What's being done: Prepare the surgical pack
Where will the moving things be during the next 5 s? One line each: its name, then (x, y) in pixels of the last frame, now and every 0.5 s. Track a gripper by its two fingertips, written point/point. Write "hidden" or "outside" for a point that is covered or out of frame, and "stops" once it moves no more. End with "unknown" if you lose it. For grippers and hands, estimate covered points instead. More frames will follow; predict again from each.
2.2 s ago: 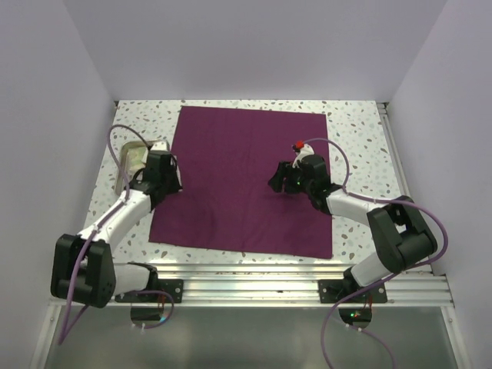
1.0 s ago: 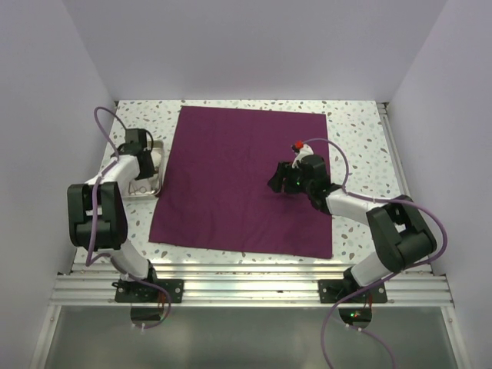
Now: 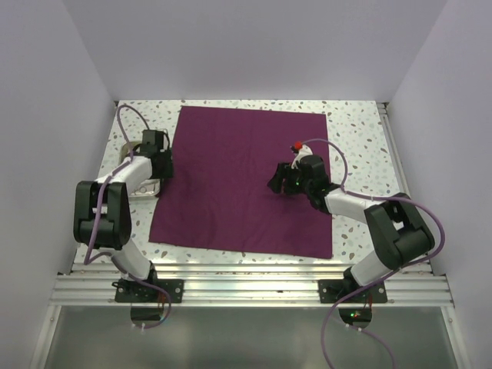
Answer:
metal tray with surgical supplies: (140, 169) (141, 168) (143, 170) (157, 166) (201, 158) (247, 171) (276, 187) (282, 190) stops
robot's left gripper: (159, 176)/(169, 175) (164, 177)/(164, 177) (163, 175)/(163, 175) (173, 173)/(173, 173) (205, 166)/(206, 166) (261, 193)/(261, 193) (291, 209)/(291, 209) (287, 204)/(296, 212) (249, 195)/(275, 209) (214, 221)/(240, 225) (205, 233)/(228, 225)
robot's right gripper: (268, 184)/(282, 183) (268, 183)/(282, 183) (268, 183)/(282, 183) (269, 183)/(283, 182) (277, 179)/(292, 179) (318, 170)/(332, 178) (327, 174)/(339, 183) (332, 174)/(343, 183) (324, 162)/(336, 172) (319, 154)/(332, 164) (319, 153)/(331, 162)

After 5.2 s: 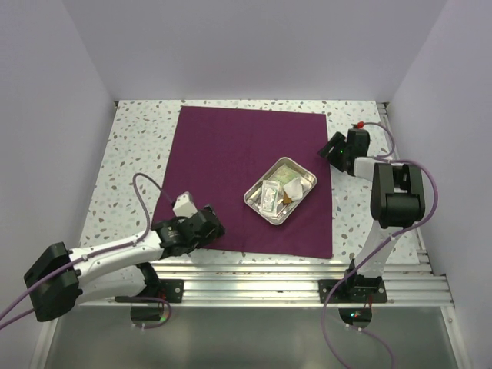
metal tray with surgical supplies: (281, 191) (280, 191) (279, 191) (278, 193) (273, 194) (266, 193) (264, 193) (264, 193) (263, 193) (260, 193) (258, 191)
purple cloth: (247, 181) (247, 181) (246, 181) (250, 180) (256, 178) stops
robot's left gripper: (199, 240)/(222, 227) (189, 246)/(209, 229) (189, 240)/(193, 236) (184, 227)/(184, 227) (176, 196)/(176, 196) (172, 179)/(172, 179) (156, 186)/(171, 174) (169, 182)/(189, 174) (178, 182)/(202, 178) (178, 191)/(201, 187) (180, 187)/(203, 184)
robot's right gripper: (319, 153)/(330, 161) (320, 154)/(329, 161) (322, 158)/(323, 159) (327, 166)/(327, 166) (334, 187)/(334, 187) (329, 194)/(330, 195) (329, 186)/(341, 196) (298, 183)/(311, 185) (292, 192)/(302, 192) (291, 194)/(293, 194) (290, 194)/(291, 194)

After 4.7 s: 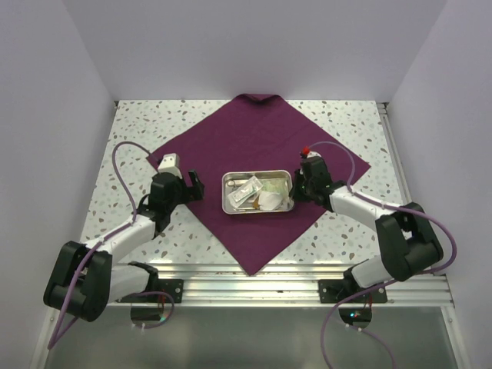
robot's right gripper: (291, 194)/(292, 194) (291, 195)/(292, 195) (288, 191)/(289, 191) (281, 186)/(293, 188) (283, 180)/(298, 180) (261, 243)/(272, 235) (253, 276)/(266, 261) (245, 271)/(261, 256) (245, 272)/(260, 257) (252, 268)/(258, 262) (255, 262)/(255, 262)

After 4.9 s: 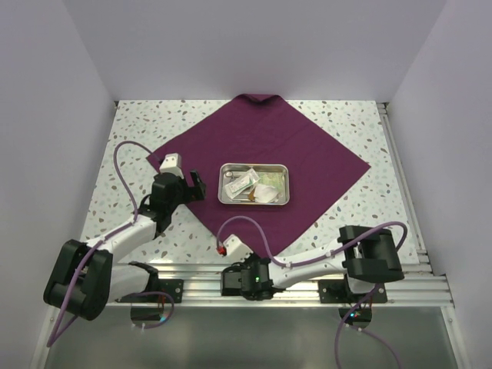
purple cloth: (257, 177) (257, 172) (257, 167) (258, 163) (258, 159) stops
robot's left gripper: (181, 187)/(204, 185) (182, 188)/(205, 186) (196, 192)/(217, 193) (201, 187)/(222, 189) (204, 178)/(225, 178) (197, 175)/(219, 173) (196, 171)/(219, 168) (199, 173)/(221, 171) stops
robot's right gripper: (256, 263)/(256, 263) (254, 238)/(254, 238) (253, 197)/(253, 197) (256, 172)/(256, 172) (253, 156)/(253, 156) (251, 149)/(251, 149) (254, 145)/(259, 143) (250, 144)/(259, 141) (247, 145)/(255, 143) (247, 150)/(256, 147) (252, 151)/(252, 151)

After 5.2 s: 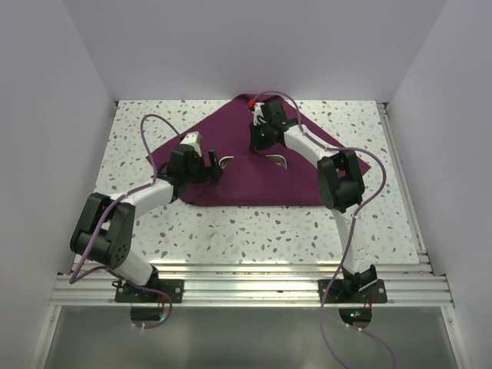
metal tray with surgical supplies: (252, 176) (252, 176) (252, 175) (252, 172) (253, 173) (253, 177) (254, 184) stops
robot's left gripper: (199, 173)/(221, 171) (200, 176)/(222, 174) (202, 177)/(224, 176) (203, 178)/(225, 176) (204, 178)/(225, 176) (196, 171)/(218, 169) (175, 159)/(197, 151) (146, 181)/(163, 166) (151, 178)/(161, 167) (153, 173)/(157, 169) (152, 167)/(152, 167)
robot's right gripper: (252, 149)/(252, 149) (252, 144)/(252, 144) (251, 139)/(251, 139) (248, 128)/(248, 128) (251, 147)/(251, 147) (252, 155)/(252, 155) (252, 163)/(252, 163) stops

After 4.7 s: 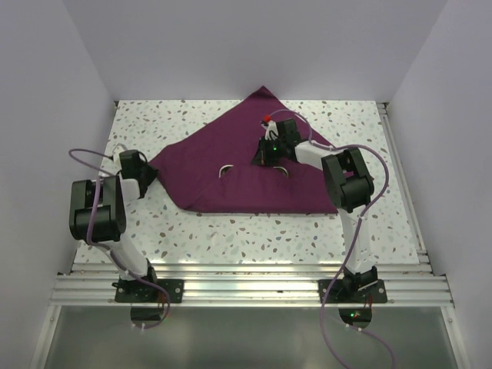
purple cloth: (260, 162) (260, 162) (261, 163) (260, 164) (260, 164) (260, 164) (263, 163) (271, 162) (277, 161) stops
robot's left gripper: (155, 171)/(155, 170) (156, 161)/(156, 161) (161, 159)/(161, 159) (152, 174)/(162, 166) (154, 170)/(161, 164) (161, 167)/(161, 167) (173, 154)/(173, 154) (203, 144)/(203, 144) (233, 134)/(233, 134) (254, 144)/(254, 144) (262, 145)/(262, 145)

